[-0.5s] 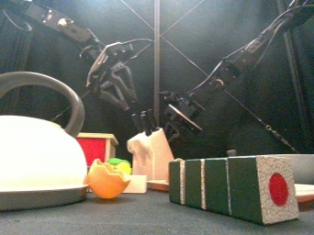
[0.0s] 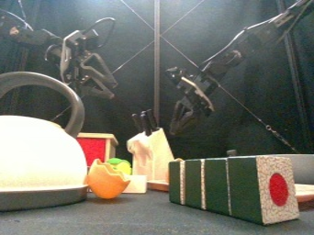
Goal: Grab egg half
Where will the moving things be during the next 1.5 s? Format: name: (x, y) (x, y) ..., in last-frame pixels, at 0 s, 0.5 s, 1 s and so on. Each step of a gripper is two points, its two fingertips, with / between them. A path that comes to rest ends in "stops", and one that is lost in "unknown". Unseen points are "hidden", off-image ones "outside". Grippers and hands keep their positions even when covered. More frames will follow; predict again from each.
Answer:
robot's left gripper: (114, 93)/(118, 78) (90, 101)/(89, 88) (80, 95)/(72, 84) (77, 97)/(69, 87)
robot's right gripper: (168, 126)/(170, 127) (192, 104)/(193, 109) (213, 137)/(214, 147) (217, 161)/(215, 165)

